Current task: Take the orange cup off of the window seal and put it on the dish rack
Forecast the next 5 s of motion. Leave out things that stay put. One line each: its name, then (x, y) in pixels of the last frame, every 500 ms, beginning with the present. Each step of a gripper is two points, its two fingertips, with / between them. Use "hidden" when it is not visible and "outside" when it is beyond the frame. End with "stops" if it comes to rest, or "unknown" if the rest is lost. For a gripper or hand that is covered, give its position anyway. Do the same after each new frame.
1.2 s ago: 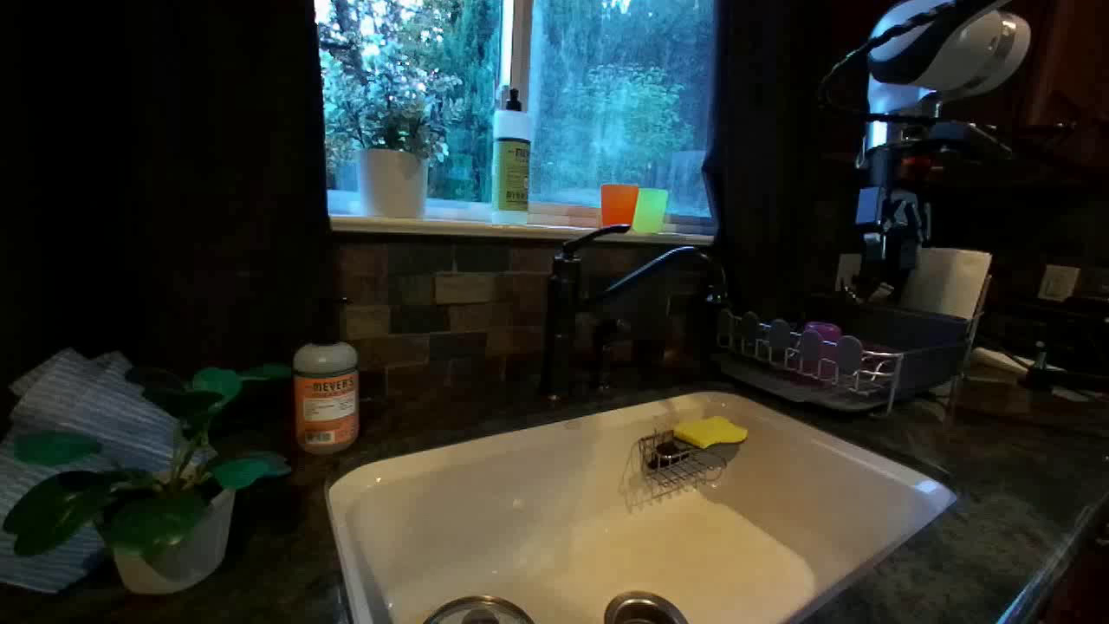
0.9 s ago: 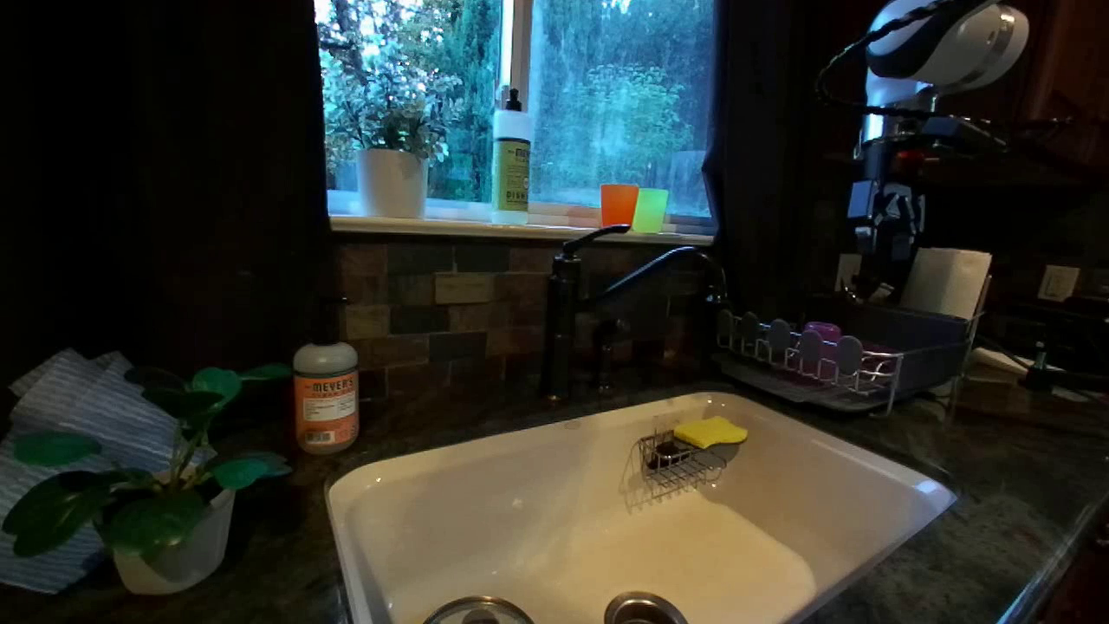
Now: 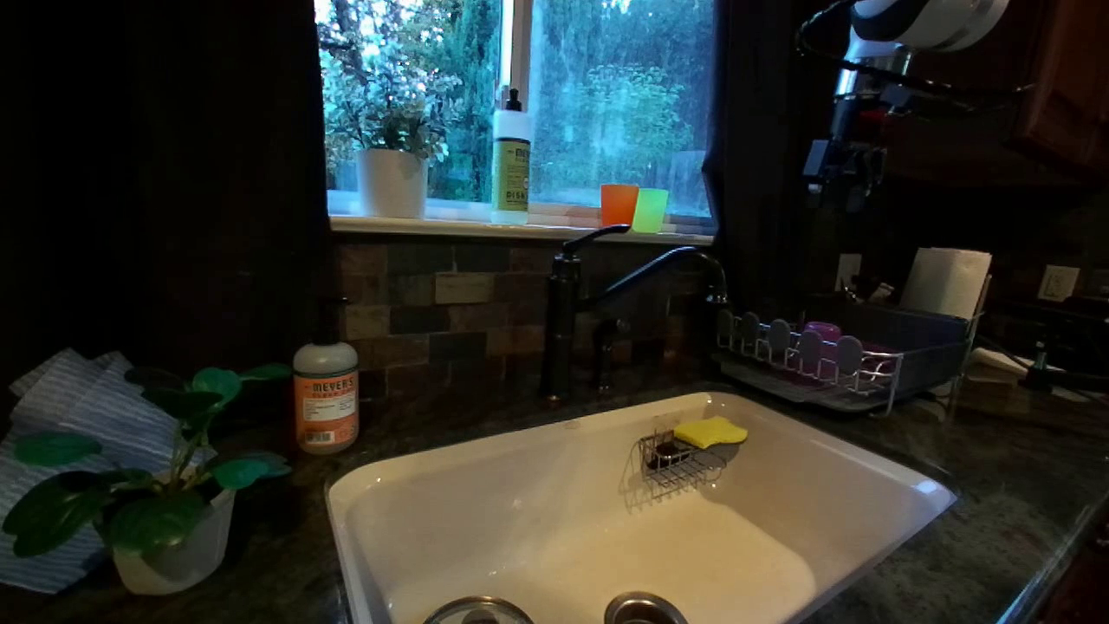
orange cup: (619, 206) (619, 206) (619, 206) (619, 206) (619, 206) (619, 206) (619, 206) (615, 205) (615, 195) (657, 184) (737, 193)
gripper: (853, 212)/(818, 211) (748, 171)/(713, 165) (718, 169)/(684, 160) (718, 168)/(682, 158) (692, 174)/(652, 157) (671, 194)/(630, 177) (660, 204)/(625, 189) (639, 207)/(627, 202) (622, 196)/(620, 195) (681, 176)/(678, 175) (768, 189)/(764, 189)

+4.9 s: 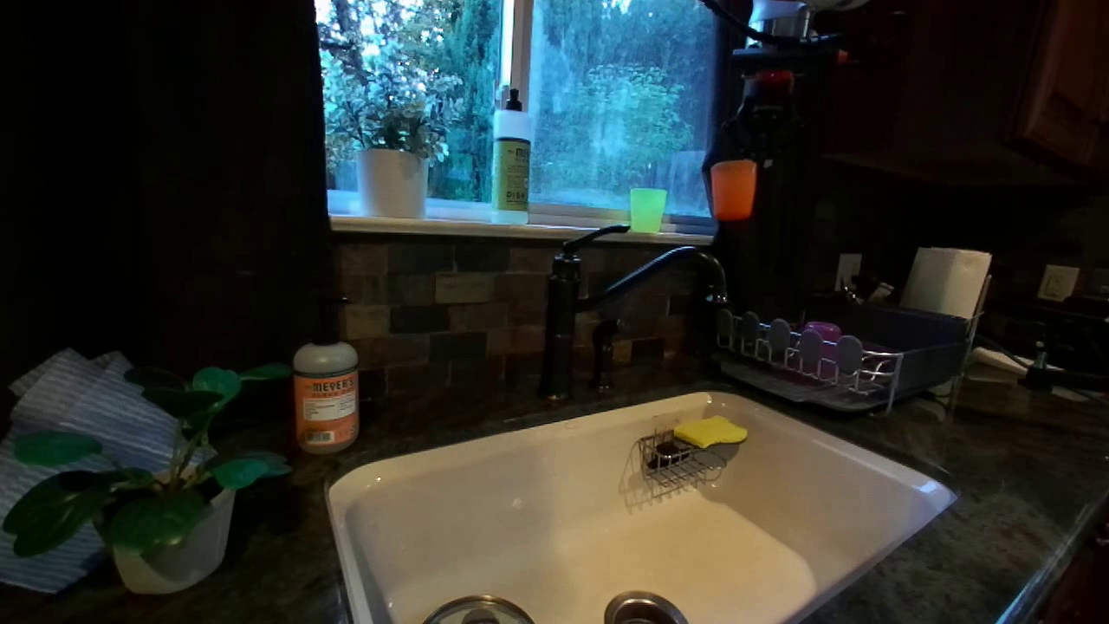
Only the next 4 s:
orange cup: (733, 191) (752, 203) (771, 213) (821, 251) (869, 295) (877, 312) (867, 326) (870, 340) (872, 353)
gripper: (759, 184)/(756, 184) (778, 195)/(775, 195) (783, 197)/(780, 197) (860, 247)/(856, 247) (903, 290)/(900, 290) (905, 306)/(902, 306) (892, 327)/(889, 326) (895, 346)/(892, 346) (898, 334)/(869, 328)

